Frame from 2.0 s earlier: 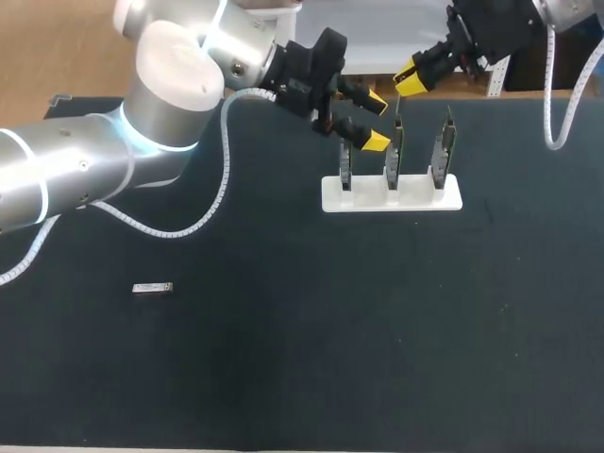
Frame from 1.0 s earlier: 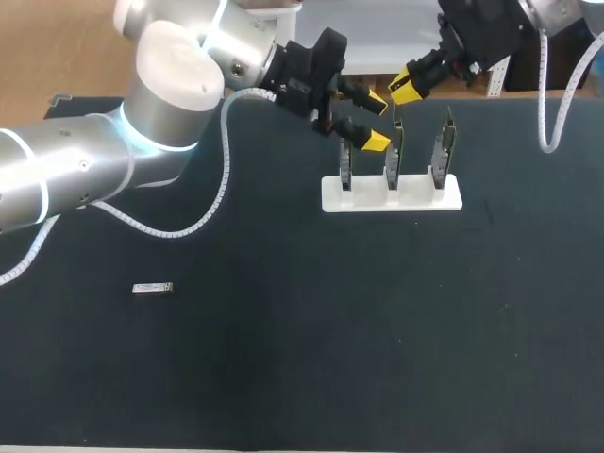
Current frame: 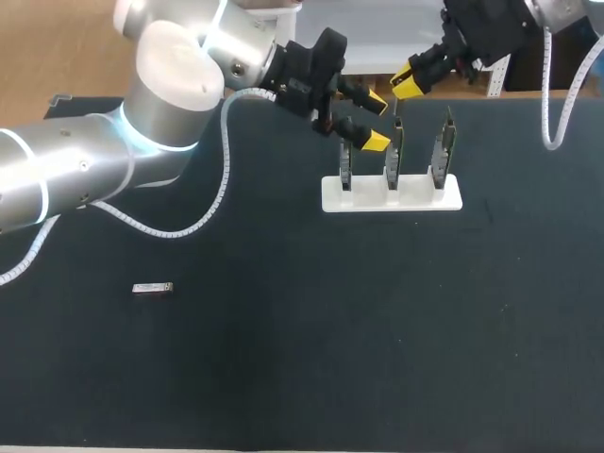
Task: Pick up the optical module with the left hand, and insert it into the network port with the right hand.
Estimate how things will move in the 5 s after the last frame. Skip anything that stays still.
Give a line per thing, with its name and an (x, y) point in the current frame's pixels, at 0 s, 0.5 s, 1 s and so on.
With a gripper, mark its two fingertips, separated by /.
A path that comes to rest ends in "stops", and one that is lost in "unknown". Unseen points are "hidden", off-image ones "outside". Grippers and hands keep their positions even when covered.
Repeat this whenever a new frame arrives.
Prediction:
robot's right gripper: (397, 91)/(396, 86) (397, 94)/(396, 89) (398, 97)/(397, 91) (398, 97)/(397, 91) (400, 95)/(398, 90) (399, 100)/(398, 95) (399, 103)/(398, 98) (399, 106)/(398, 101) (400, 109)/(398, 96) (407, 112)/(399, 79) (409, 91)/(405, 78)

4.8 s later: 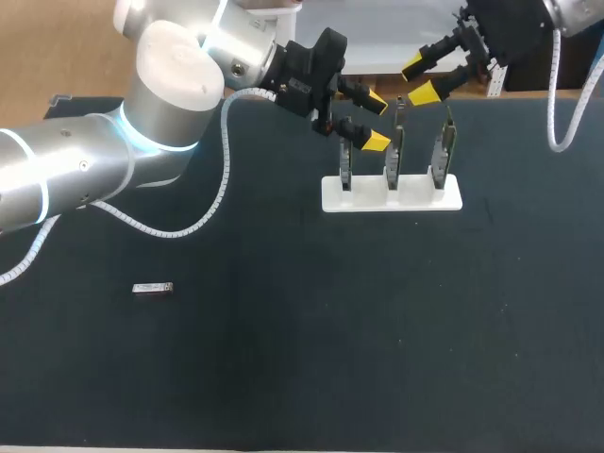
silver optical module: (399, 112) (399, 112) (399, 113) (399, 117) (398, 125) (397, 129) stops
robot's right gripper: (413, 99)/(406, 76) (403, 84)/(402, 84) (398, 90)/(398, 90) (397, 99)/(397, 98) (395, 108)/(395, 108) (395, 111)/(395, 111) (397, 114)/(397, 114) (398, 105)/(397, 105) (436, 85)/(436, 85) (470, 99)/(470, 98) (473, 112)/(473, 112)

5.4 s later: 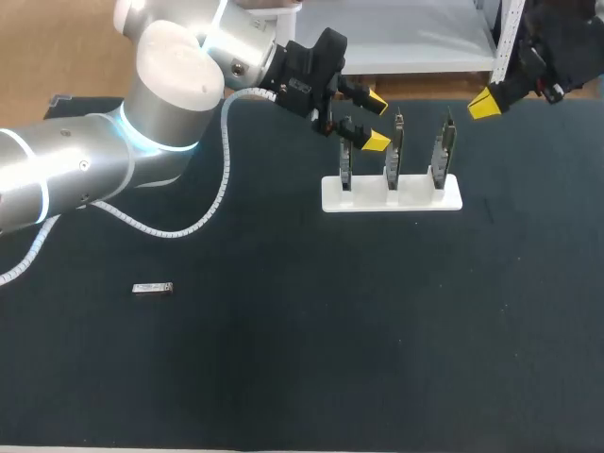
robot's left gripper: (383, 111)/(385, 144) (383, 111)/(385, 144) (383, 111)/(385, 144) (383, 111)/(385, 144) (383, 110)/(385, 144) (378, 85)/(379, 121) (311, 55)/(310, 101) (216, 92)/(215, 142) (156, 163)/(163, 219) (138, 211)/(146, 269) (132, 233)/(133, 286)
robot's right gripper: (473, 112)/(473, 112) (470, 112)/(470, 112) (472, 111)/(471, 111) (474, 116)/(470, 104) (477, 125)/(467, 97) stops

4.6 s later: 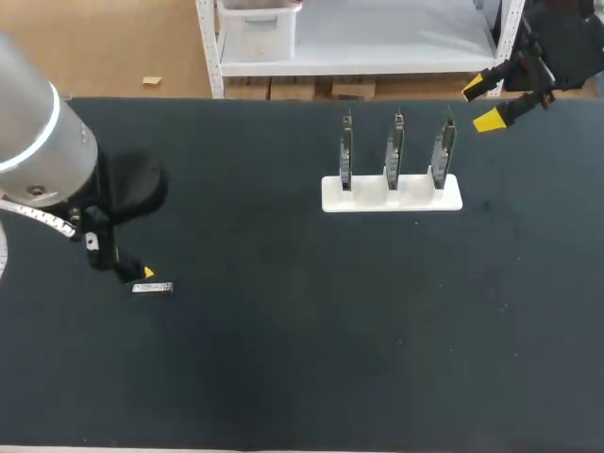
silver optical module: (153, 288) (153, 288) (153, 288) (153, 288) (153, 288) (153, 288) (153, 288) (153, 288) (153, 288) (158, 293) (156, 258)
robot's left gripper: (136, 216)/(143, 273) (129, 238)/(130, 291) (130, 256)/(131, 307) (130, 265)/(128, 315) (140, 269)/(138, 318) (141, 273)/(137, 321) (141, 274)/(136, 321) (143, 279)/(139, 326) (138, 284)/(135, 322) (137, 297)/(137, 304) (139, 285)/(140, 292)

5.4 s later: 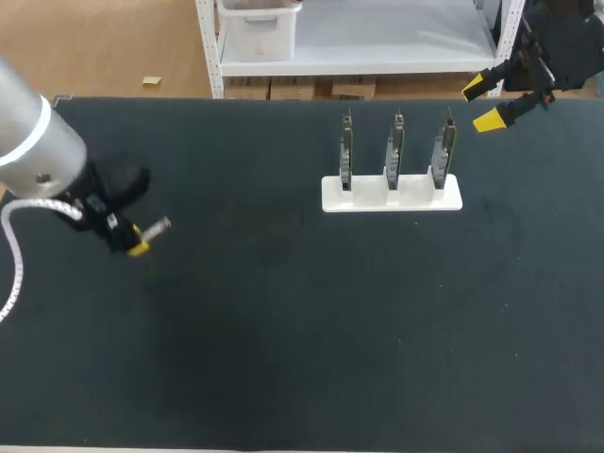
silver optical module: (155, 230) (185, 127) (252, 42) (320, 39) (387, 36) (440, 39) (449, 57) (461, 66) (461, 72) (463, 76) (464, 77)
robot's left gripper: (138, 246)/(140, 251) (157, 137)/(161, 142) (243, 54)/(245, 60) (344, 29)/(345, 35) (422, 43)/(422, 49) (436, 55)/(437, 61) (447, 73)/(447, 79) (458, 83)/(459, 89) (459, 88)/(460, 93) (460, 94)/(462, 99) (461, 94)/(462, 100)

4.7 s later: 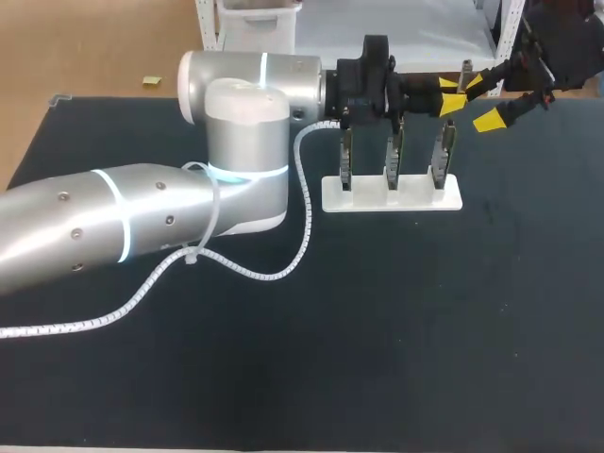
robot's right gripper: (477, 125)/(467, 97) (477, 125)/(467, 97) (477, 125)/(467, 97) (477, 125)/(467, 97) (477, 125)/(467, 97) (477, 125)/(467, 97) (477, 125)/(467, 97) (477, 125)/(467, 97) (477, 125)/(467, 97) (477, 125)/(467, 97) (484, 107)/(476, 77)

